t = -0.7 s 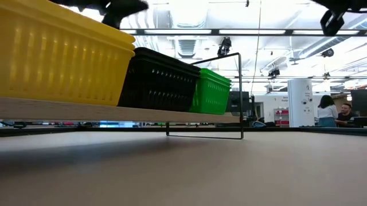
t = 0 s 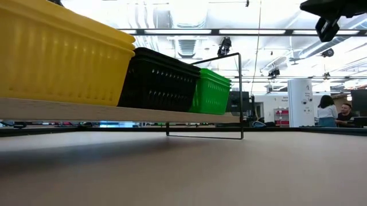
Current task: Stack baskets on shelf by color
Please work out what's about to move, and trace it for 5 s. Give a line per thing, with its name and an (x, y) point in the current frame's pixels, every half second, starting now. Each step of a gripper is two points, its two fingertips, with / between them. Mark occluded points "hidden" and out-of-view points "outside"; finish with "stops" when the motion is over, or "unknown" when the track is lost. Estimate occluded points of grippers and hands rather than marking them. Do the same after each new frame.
robot's left gripper: (110, 33)/(110, 33) (99, 46)/(99, 46) (90, 55)/(90, 55) stops
robot's right gripper: (293, 17)/(293, 17) (292, 18)/(292, 18) (292, 18)/(292, 18) (293, 18)/(293, 18) (297, 14)/(297, 14) outside (289, 34)/(289, 34) (292, 51)/(292, 51) (304, 52)/(304, 52) (303, 55)/(303, 55) (303, 55)/(303, 55)

